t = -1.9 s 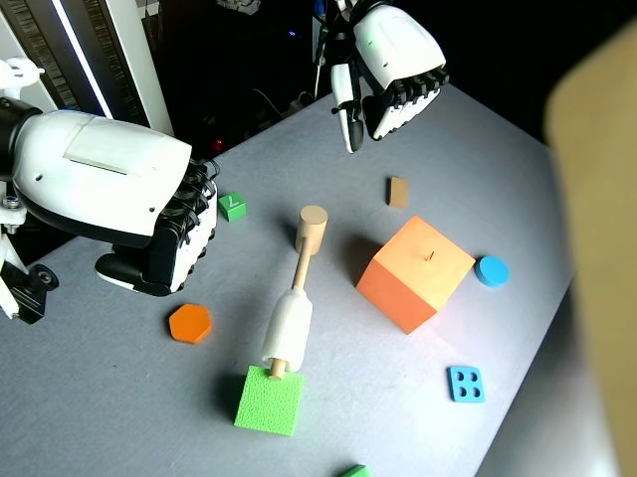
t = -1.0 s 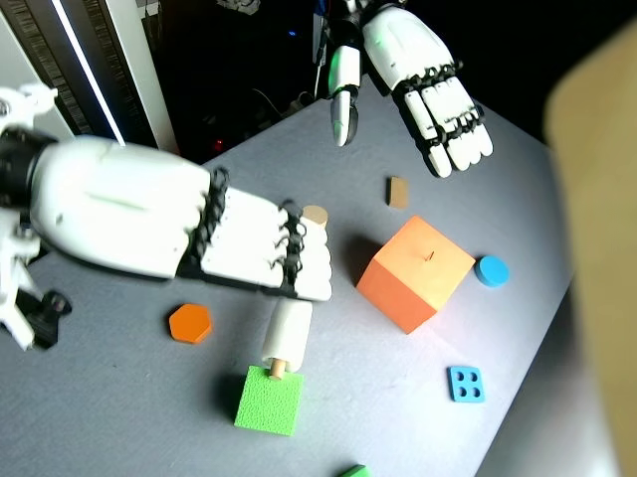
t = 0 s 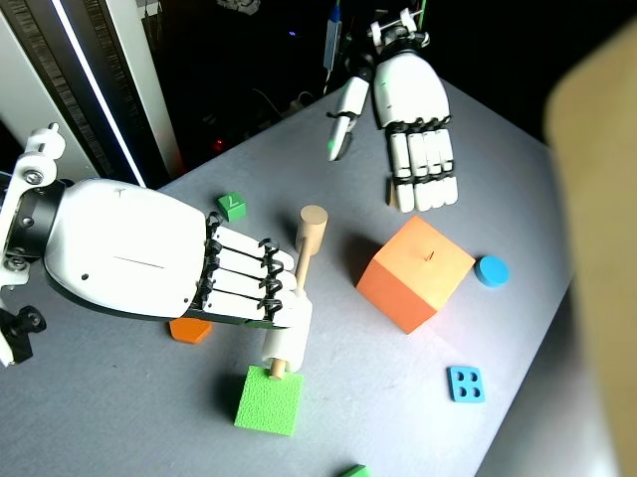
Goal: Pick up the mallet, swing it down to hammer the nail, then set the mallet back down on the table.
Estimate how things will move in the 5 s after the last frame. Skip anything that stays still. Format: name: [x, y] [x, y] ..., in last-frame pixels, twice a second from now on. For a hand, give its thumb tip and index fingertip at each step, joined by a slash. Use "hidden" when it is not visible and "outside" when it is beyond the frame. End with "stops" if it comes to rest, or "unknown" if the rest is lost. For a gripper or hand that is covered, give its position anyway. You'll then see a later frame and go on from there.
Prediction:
left robot hand: [191, 268]/[291, 262] [204, 248]/[303, 246] [257, 270]/[327, 302] [280, 277]/[341, 306] [296, 281]/[351, 309] [301, 284]/[355, 312] [306, 289]/[359, 317] [307, 291]/[360, 319] [307, 292]/[359, 319] [306, 293]/[351, 320] [299, 294]/[321, 311]
right robot hand: [332, 158]/[406, 209] [331, 164]/[397, 217] [331, 171]/[399, 223] [335, 177]/[402, 228] [335, 181]/[403, 232] stops

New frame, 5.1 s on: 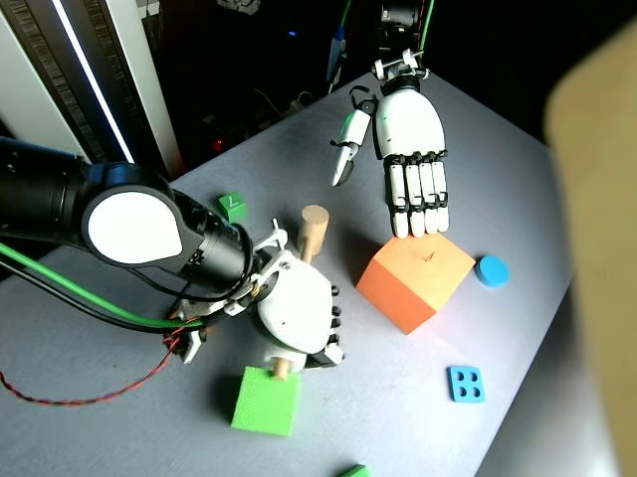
wooden mallet with white padded handle: [297, 296] [284, 290] [260, 294] [283, 315] [347, 290] [372, 288] [397, 287] [389, 299] [354, 305] [301, 293] [280, 284]
left robot hand: [299, 294]/[318, 310] [286, 284]/[304, 298] [263, 281]/[283, 297] [287, 300]/[310, 315] [351, 276]/[377, 292] [376, 275]/[401, 290] [401, 273]/[426, 289] [391, 285]/[414, 300] [354, 291]/[377, 305] [304, 281]/[325, 292] [284, 272]/[304, 283]

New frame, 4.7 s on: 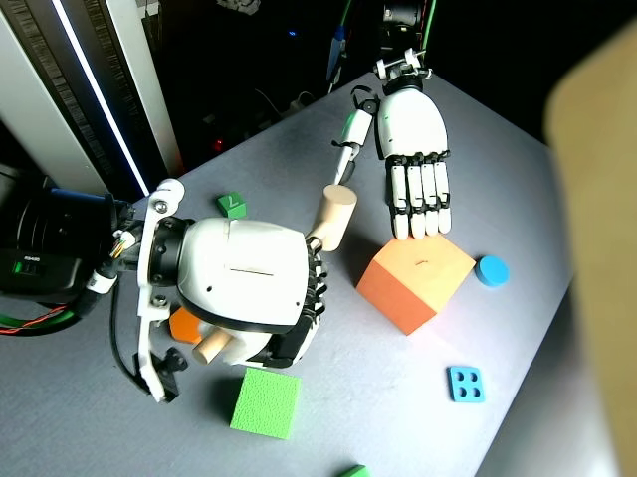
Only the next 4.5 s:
wooden mallet with white padded handle: [275, 287] [285, 281] [299, 268] [305, 263] [306, 273] [310, 283] [314, 293] stops
left robot hand: [279, 275]/[300, 286] [289, 269]/[308, 281] [303, 259]/[321, 272] [309, 256]/[339, 273] [297, 258]/[342, 276] [277, 257]/[336, 271] [257, 256]/[329, 265] [200, 257]/[274, 274] [178, 265]/[214, 274] [173, 268]/[201, 275]
right robot hand: [337, 185]/[401, 236] [337, 186]/[405, 239] [349, 175]/[421, 228] [356, 160]/[433, 215] [353, 154]/[432, 212] [350, 153]/[431, 211] [347, 152]/[431, 211] [350, 154]/[419, 185] [359, 161]/[390, 164] [346, 161]/[368, 161]

